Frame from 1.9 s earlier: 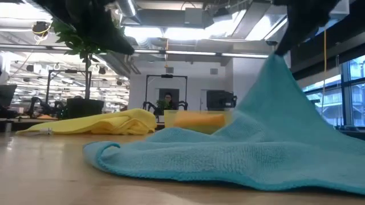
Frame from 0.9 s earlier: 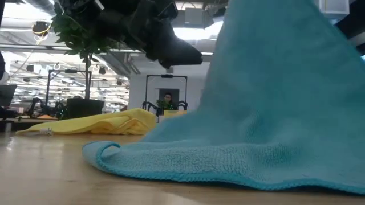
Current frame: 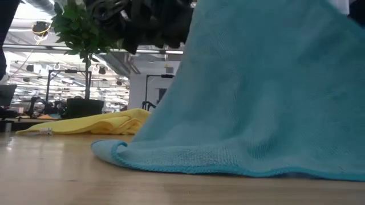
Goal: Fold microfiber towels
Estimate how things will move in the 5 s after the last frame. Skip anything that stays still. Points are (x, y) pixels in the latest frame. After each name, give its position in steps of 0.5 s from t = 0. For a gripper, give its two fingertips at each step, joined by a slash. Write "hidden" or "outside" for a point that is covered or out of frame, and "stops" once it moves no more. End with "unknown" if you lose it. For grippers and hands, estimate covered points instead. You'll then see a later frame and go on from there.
teal microfiber towel: (257, 102) (251, 100) (250, 103) (231, 110) (214, 123) (209, 132) (206, 136) (205, 137) (205, 137) (205, 138) (205, 141)
robot's left gripper: (227, 31)/(214, 17) outside (239, 9)/(238, 9) (210, 33)/(210, 33) (156, 75)/(156, 75) (144, 94)/(133, 94) (180, 101)/(174, 99) (191, 128)/(187, 121) (201, 114)/(197, 108) (189, 126)/(187, 122) (187, 141)/(182, 137)
robot's right gripper: outside outside outside outside (269, 58)/(269, 59) (302, 128)/(301, 129) (302, 139)/(302, 139) (300, 137)/(299, 137) (303, 138)/(302, 138) (300, 137)/(299, 137) (298, 136)/(297, 136)

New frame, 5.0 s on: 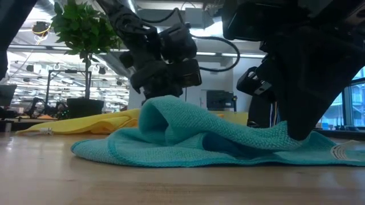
teal microfiber towel: (205, 141) (205, 141) (205, 141) (205, 141) (209, 140) (216, 136) (219, 132) (216, 131) stops
robot's left gripper: (187, 141)/(182, 137) (193, 110)/(193, 110) (206, 118)/(205, 116) (210, 140)/(209, 138) (209, 147)/(209, 149) (209, 126)/(209, 126) (213, 99)/(213, 99) (209, 99)/(207, 98) (210, 98)/(206, 96) (213, 93)/(206, 91) (212, 99)/(206, 99)
robot's right gripper: (298, 136)/(297, 136) (298, 136)/(297, 136) (301, 136)/(299, 137) (301, 136)/(299, 137) (301, 136)/(299, 137) (307, 137)/(304, 137) (316, 138)/(313, 139) stops

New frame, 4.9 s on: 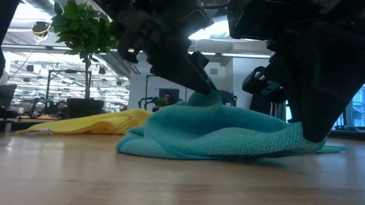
teal microfiber towel: (216, 132) (217, 134) (212, 122) (213, 101) (215, 80) (214, 67) (206, 88) (203, 103) (204, 113) (206, 120) (208, 115)
robot's left gripper: (215, 94)/(208, 93) (203, 101)/(203, 101) (181, 46)/(181, 46) outside outside outside outside (125, 22)/(125, 22) (144, 61)/(144, 61) (158, 63)/(158, 63) (162, 65)/(162, 65)
robot's right gripper: (315, 138)/(313, 139) (318, 140)/(315, 141) (299, 99)/(299, 100) (281, 33)/(281, 33) outside outside outside (277, 6)/(277, 6) (271, 67)/(271, 67) (263, 65)/(263, 65) (259, 58)/(259, 58)

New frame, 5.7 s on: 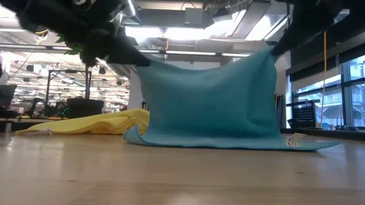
teal microfiber towel: (212, 108) (218, 108) (224, 107) (230, 116) (236, 124) (239, 129) (239, 130) (238, 130) (237, 132) (237, 141) (237, 141)
robot's left gripper: (150, 63)/(150, 63) (143, 70)/(143, 70) (173, 59)/(173, 59) (159, 92)/(159, 92) (156, 114)/(156, 114) (151, 118)/(151, 118) (150, 122)/(150, 122) (138, 130)/(138, 130) (135, 131)/(120, 137) (134, 131)/(116, 137) (154, 86)/(142, 86)
robot's right gripper: (275, 54)/(275, 54) (285, 68)/(285, 68) (272, 51)/(272, 51) (285, 84)/(285, 84) (303, 81)/(303, 81) (320, 109)/(319, 109) (319, 107)/(318, 107) (318, 106)/(317, 106) (327, 107)/(326, 107) (349, 100)/(337, 107) (321, 98)/(307, 105)

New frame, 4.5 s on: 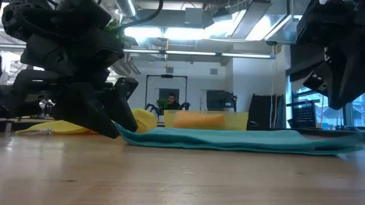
robot's left gripper: (134, 131)/(116, 137) (154, 86)/(142, 86) (149, 125)/(143, 128) (157, 114)/(157, 114) (141, 128)/(141, 128) (141, 145)/(141, 145) (146, 139)/(144, 141) (156, 91)/(154, 92) (188, 99)/(184, 101) (235, 142)/(235, 147) (207, 163)/(204, 169)
robot's right gripper: (349, 100)/(337, 107) (321, 98)/(307, 105) (283, 115)/(283, 115) (278, 118)/(278, 118) (283, 122)/(283, 122) (298, 141)/(298, 141) (328, 146)/(328, 146) (343, 123)/(343, 123) (235, 102)/(235, 102) (202, 118)/(202, 118) (213, 134)/(213, 134)

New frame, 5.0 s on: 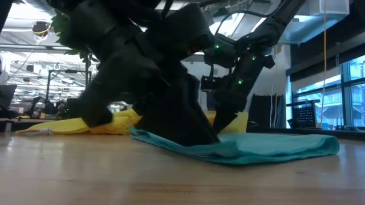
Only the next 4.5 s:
teal microfiber towel: (238, 146) (216, 149) (186, 152) (180, 153) (180, 153) (179, 153) (177, 153) (168, 150) (170, 136) (169, 127)
robot's left gripper: (207, 163)/(204, 169) (148, 153)/(137, 159) (110, 152)/(97, 156) (132, 104)/(116, 106) (86, 97)/(36, 105) (99, 90)/(52, 97) (104, 88)/(58, 95) (105, 88)/(60, 94) (96, 124)/(54, 140) (89, 135)/(31, 164)
robot's right gripper: (213, 134)/(213, 134) (231, 137)/(231, 137) (243, 139)/(243, 139) (237, 98)/(237, 98) (283, 108)/(249, 101) (318, 168)/(261, 137) (290, 183)/(244, 143) (272, 167)/(265, 162) (235, 108)/(234, 107) (222, 97)/(222, 97)

